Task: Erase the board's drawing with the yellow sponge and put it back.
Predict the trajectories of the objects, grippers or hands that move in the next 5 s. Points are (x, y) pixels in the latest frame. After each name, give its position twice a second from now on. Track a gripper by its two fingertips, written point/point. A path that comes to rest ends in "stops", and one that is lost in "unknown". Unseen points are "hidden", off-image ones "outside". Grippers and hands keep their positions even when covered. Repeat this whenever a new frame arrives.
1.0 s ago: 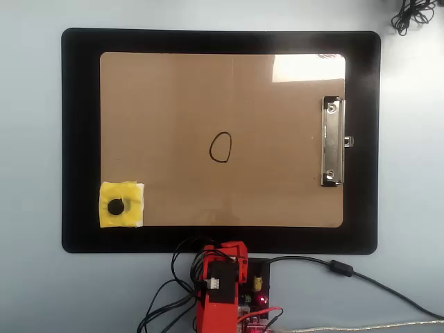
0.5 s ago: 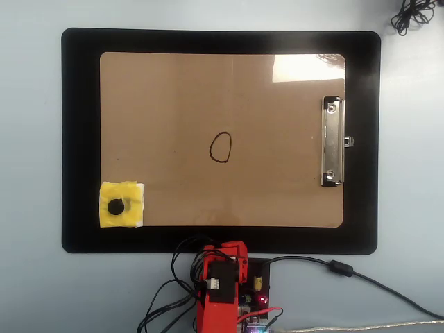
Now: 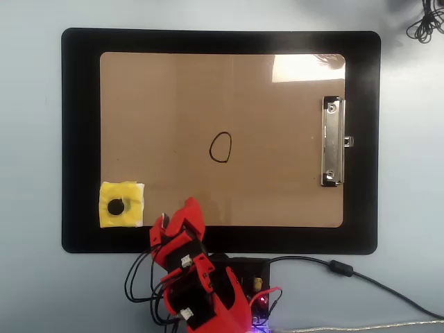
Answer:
yellow sponge with black knob: (121, 204) (121, 204) (121, 204) (123, 205) (143, 208) (198, 194) (224, 170) (227, 138) (231, 157) (232, 140) (223, 157)
red robot gripper: (164, 214)/(191, 198) (101, 218)/(126, 196) (107, 213)/(128, 192) (103, 206)/(119, 189) (126, 199)/(134, 191) (188, 177)/(200, 174) (220, 152)/(230, 152) (222, 120)/(233, 121) (228, 141)/(238, 141) (228, 122)/(239, 123) (217, 141)/(228, 141)

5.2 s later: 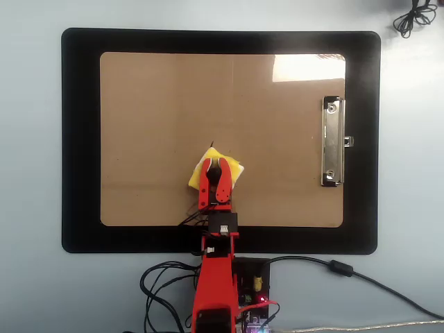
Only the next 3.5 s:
yellow sponge with black knob: (216, 174) (210, 147) (216, 168) (191, 168) (142, 189) (115, 202) stops
red robot gripper: (210, 159)/(221, 158) (203, 131)/(214, 130) (209, 152)/(220, 152) (179, 154)/(192, 151) (126, 179)/(136, 171) (99, 196)/(115, 181) (145, 211)/(167, 198) (204, 230)/(221, 228)

